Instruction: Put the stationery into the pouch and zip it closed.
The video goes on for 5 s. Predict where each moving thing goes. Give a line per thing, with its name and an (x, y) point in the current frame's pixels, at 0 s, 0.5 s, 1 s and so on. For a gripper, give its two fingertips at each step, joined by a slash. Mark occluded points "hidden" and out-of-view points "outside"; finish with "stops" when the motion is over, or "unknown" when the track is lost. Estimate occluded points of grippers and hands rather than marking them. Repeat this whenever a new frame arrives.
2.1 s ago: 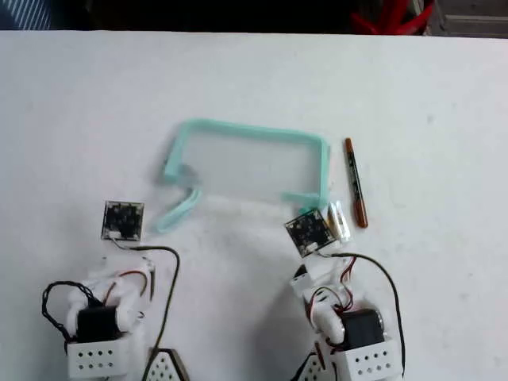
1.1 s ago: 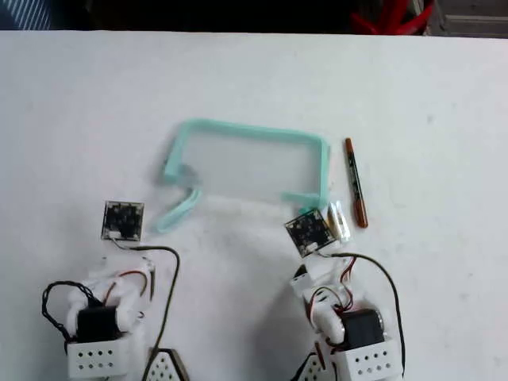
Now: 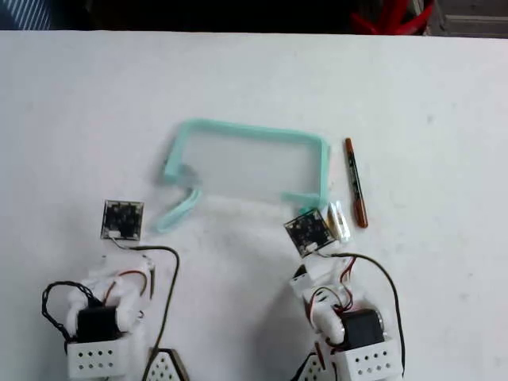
translucent pouch with teal trim: (248, 163) (248, 163) (248, 163) (248, 163) (248, 163) (248, 163) (248, 160) (250, 148) (250, 148) (251, 145) (253, 142)
left gripper: (129, 230)/(137, 230) (129, 230)/(137, 230) (122, 209)/(131, 209) (127, 199)/(146, 198) (133, 205)/(172, 207) (171, 205)/(222, 216) (190, 168)/(232, 183) (206, 160)/(250, 178) (200, 144)/(250, 153) (200, 145)/(241, 154) (200, 147)/(232, 154)
right gripper: (303, 237)/(312, 233) (303, 237)/(312, 233) (303, 237)/(312, 233) (297, 233)/(309, 222) (279, 225)/(300, 199) (265, 226)/(297, 200) (280, 221)/(320, 193) (277, 223)/(315, 195) stops

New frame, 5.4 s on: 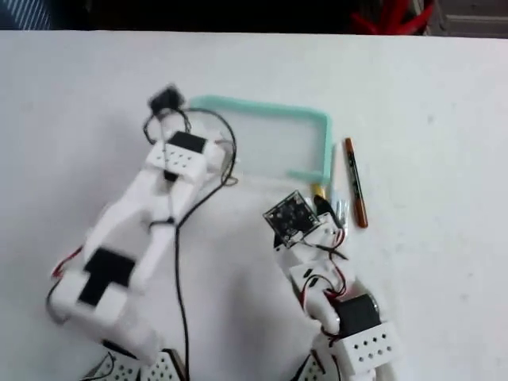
translucent pouch with teal trim: (254, 140) (254, 140) (254, 140) (254, 140) (254, 140) (254, 140) (254, 140) (254, 140) (254, 139) (250, 141) (243, 143)
left gripper: (200, 148)/(225, 155) (212, 160)/(222, 153) (224, 171)/(219, 151) (225, 167)/(236, 161) (210, 156)/(255, 175) (211, 150)/(253, 158) (212, 143)/(251, 142) (212, 141)/(248, 136) (213, 135)/(233, 133) (211, 133)/(224, 133) (209, 136)/(224, 137)
right gripper: (277, 223)/(315, 195) (277, 223)/(315, 195) (277, 223)/(315, 195) (289, 214)/(329, 187) (287, 214)/(329, 187) (286, 215)/(327, 189) (285, 216)/(326, 190) (285, 217)/(325, 190) (285, 217)/(325, 190) (297, 211)/(331, 191) (317, 202)/(340, 192)

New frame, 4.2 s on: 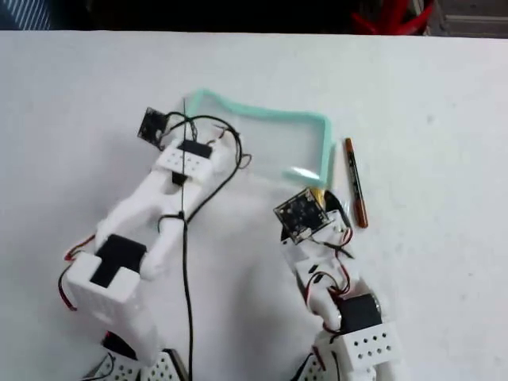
translucent pouch with teal trim: (254, 139) (247, 142) (240, 145) (239, 154) (259, 188) (263, 194) stops
left gripper: (213, 131)/(224, 131) (210, 134)/(224, 135) (208, 137)/(224, 139) (209, 148)/(227, 151) (221, 193)/(237, 197) (223, 202)/(239, 206) (223, 202)/(239, 206) (223, 201)/(239, 205) (222, 200)/(238, 204) (222, 201)/(239, 205) (210, 200)/(236, 208)
right gripper: (285, 217)/(325, 190) (305, 208)/(334, 192) (325, 199)/(344, 193) (343, 189)/(352, 192) (350, 178)/(359, 181) (329, 168)/(344, 167) (301, 159)/(322, 152) (276, 150)/(302, 141) (268, 149)/(285, 143) (268, 144)/(277, 140) (269, 143)/(277, 140)

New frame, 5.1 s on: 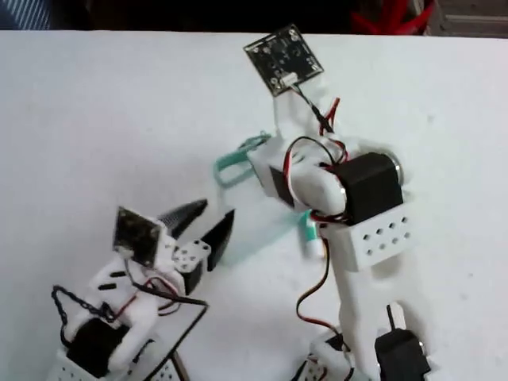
translucent pouch with teal trim: (260, 196) (252, 201) (252, 200) (256, 195) (255, 191) (246, 186) (234, 179) (229, 176) (229, 176) (230, 177) (232, 179)
brown and black marker: hidden (356, 183) (356, 183) hidden hidden hidden (356, 183) (356, 183) (356, 183) (366, 164) (364, 130)
left gripper: (207, 199)/(235, 209) (209, 198)/(241, 207) (211, 199)/(239, 203) (211, 200)/(236, 201) (209, 200)/(234, 201) (201, 194)/(225, 194) (190, 186)/(213, 184) (186, 183)/(208, 181) (186, 183)/(208, 181) (187, 184)/(210, 182) (191, 186)/(214, 185)
right gripper: (269, 143)/(277, 140) (253, 153)/(261, 149) (255, 151)/(263, 147) (284, 134)/(293, 131) (301, 133)/(323, 128) (323, 147)/(351, 142) (356, 162)/(382, 160) (357, 171)/(380, 170) (349, 175)/(364, 174) (361, 158)/(370, 157) (359, 127)/(369, 125)

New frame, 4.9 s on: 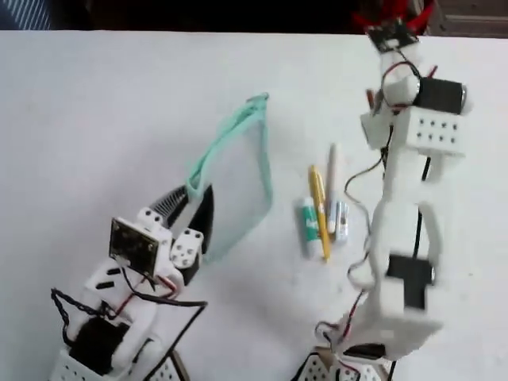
brown and black marker: (379, 137) (302, 101) (233, 74) (218, 95) (229, 125) hidden hidden hidden hidden hidden hidden
white pen: (333, 189) hidden hidden hidden hidden hidden (333, 189) (333, 189) (333, 189) (334, 184) (339, 171)
left gripper: (190, 185)/(212, 183) (195, 188)/(224, 191) (198, 191)/(234, 198) stops
right gripper: (375, 133)/(384, 132) (294, 102)/(307, 96) (223, 77)/(238, 68) (208, 94)/(223, 86) (230, 124)/(249, 115) (276, 128)/(321, 106) (337, 163)/(367, 161) (334, 169)/(358, 167) (330, 174)/(348, 173) (330, 172)/(344, 171) (335, 156)/(348, 156)

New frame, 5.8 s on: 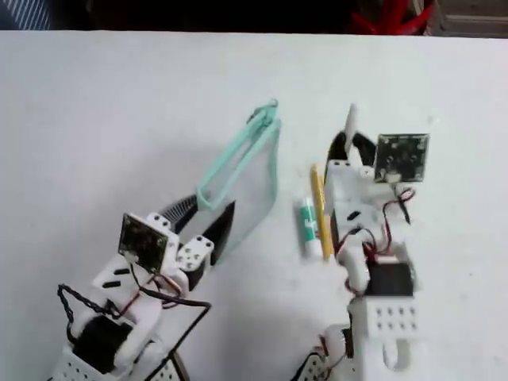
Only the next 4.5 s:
white pen: (347, 151) (279, 116) (222, 85) (210, 83) (216, 114) (230, 147) hidden hidden hidden hidden
right gripper: (343, 132)/(355, 133) (271, 102)/(286, 98) (209, 76)/(227, 67) (197, 75)/(213, 66) (205, 106)/(220, 98) (228, 138)/(251, 124) (247, 139)/(286, 114) (316, 149)/(353, 139) (346, 181)/(374, 183) (336, 202)/(359, 202)

